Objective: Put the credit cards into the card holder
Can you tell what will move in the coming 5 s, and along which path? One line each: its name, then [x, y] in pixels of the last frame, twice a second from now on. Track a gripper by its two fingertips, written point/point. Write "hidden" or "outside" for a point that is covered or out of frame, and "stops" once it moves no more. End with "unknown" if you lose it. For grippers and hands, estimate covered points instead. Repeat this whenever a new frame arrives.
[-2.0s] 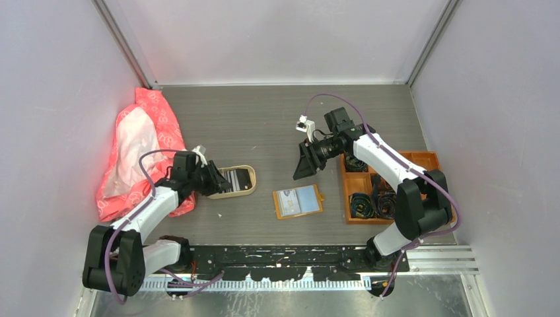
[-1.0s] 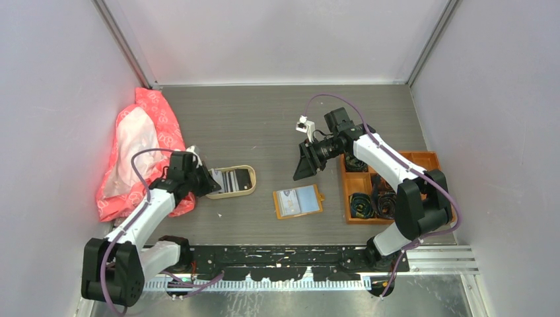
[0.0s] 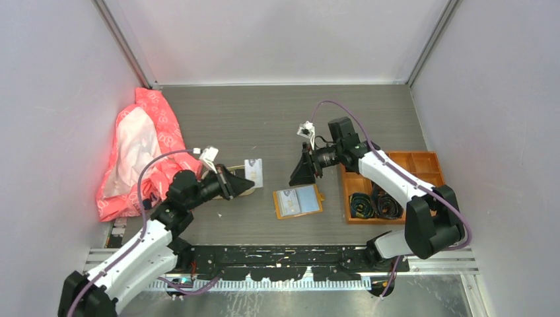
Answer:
white credit card: [254, 173] [268, 171] [275, 171] [276, 183] [277, 193] [278, 196] [281, 202] [290, 201] stops
robot's left gripper: [253, 182]/[253, 182] [273, 180]/[273, 181] [273, 177]/[277, 179] [263, 170]/[268, 175] [271, 182]/[272, 184] [275, 186]/[275, 186] [276, 194]/[276, 194] [288, 192]/[289, 192] stops
robot's right gripper: [289, 184]/[290, 178] [281, 178]/[282, 174] [277, 177]/[277, 177] [278, 193]/[278, 193] [281, 199]/[281, 199] [282, 199]/[282, 197] [313, 200]/[313, 190] [321, 203]/[320, 192] stops

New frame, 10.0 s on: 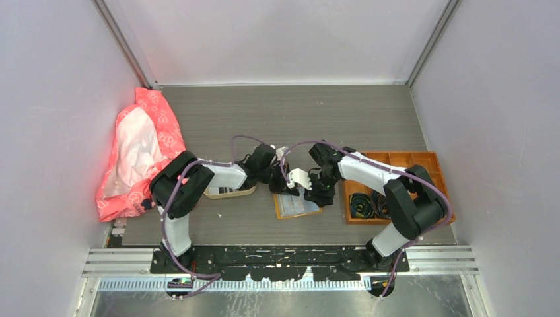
robot's left gripper: [298, 194]/[299, 194] [299, 194]/[300, 194] [299, 193]/[300, 193] [299, 193]/[301, 193] [299, 192]/[301, 192] [293, 191]/[296, 190] [282, 180]/[285, 180] [281, 163]/[296, 156] [287, 160]/[306, 153] [293, 164]/[311, 160] [302, 170]/[319, 167]
robot's right gripper: [319, 206]/[318, 195] [313, 204]/[312, 191] [287, 203]/[287, 203] [291, 199]/[291, 199] [299, 200]/[299, 200] [304, 201]/[303, 199] [306, 193]/[307, 188] [311, 184]/[313, 178] [317, 179]/[320, 173] stops

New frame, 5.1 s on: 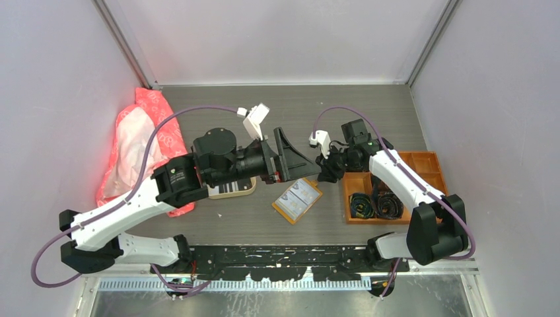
robot's left gripper: [304, 171]/[321, 168] [312, 175]/[330, 174] [309, 163]/[328, 161] [285, 151]/[308, 159] [276, 176]/[287, 181] [280, 203]/[285, 205] [276, 215]/[282, 216] [280, 212]/[286, 213] [280, 209]/[287, 210] [277, 206]/[283, 207] [273, 204]/[280, 205]
robot's right gripper: [318, 179]/[320, 173] [318, 179]/[320, 173] [318, 179]/[320, 174] [315, 181]/[318, 174] [307, 181]/[312, 178] [302, 186]/[306, 183] [304, 192]/[308, 189] [307, 192]/[312, 187] [305, 192]/[309, 189] stops

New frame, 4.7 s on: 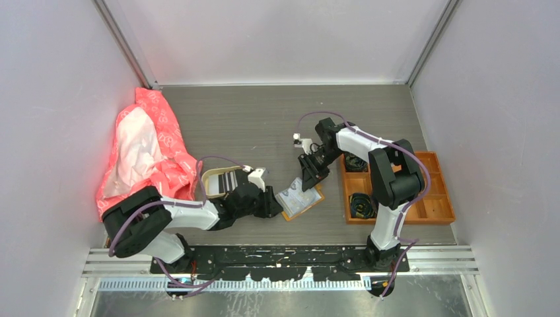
robot's left gripper: [276, 206]/[282, 207] [270, 203]/[277, 204] [272, 202]/[279, 203] [288, 194]/[294, 196] [289, 192]/[295, 193] stops

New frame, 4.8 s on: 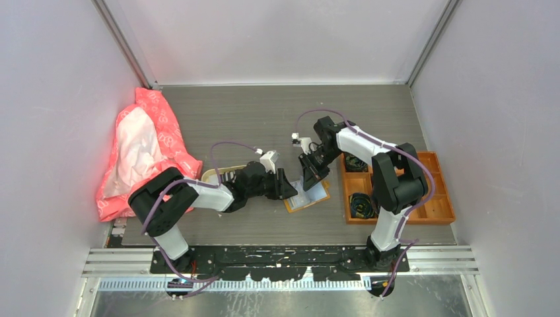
robot's left gripper: [290, 191]/[297, 192] [291, 190]/[299, 191] [290, 188]/[297, 189] [292, 184]/[298, 184] [294, 182]/[298, 182] [297, 183]/[299, 183] [297, 183]/[300, 183] [288, 180]/[292, 182] [281, 183]/[285, 186] [287, 187]/[290, 189] [294, 180]/[297, 181]
robot's right gripper: [305, 189]/[306, 189] [304, 191]/[306, 190] [303, 193]/[305, 192] [303, 194]/[305, 193] [303, 194]/[305, 193] [304, 194]/[306, 193] [307, 190]/[311, 186] [314, 205]/[314, 184] [312, 200]/[312, 182] stops

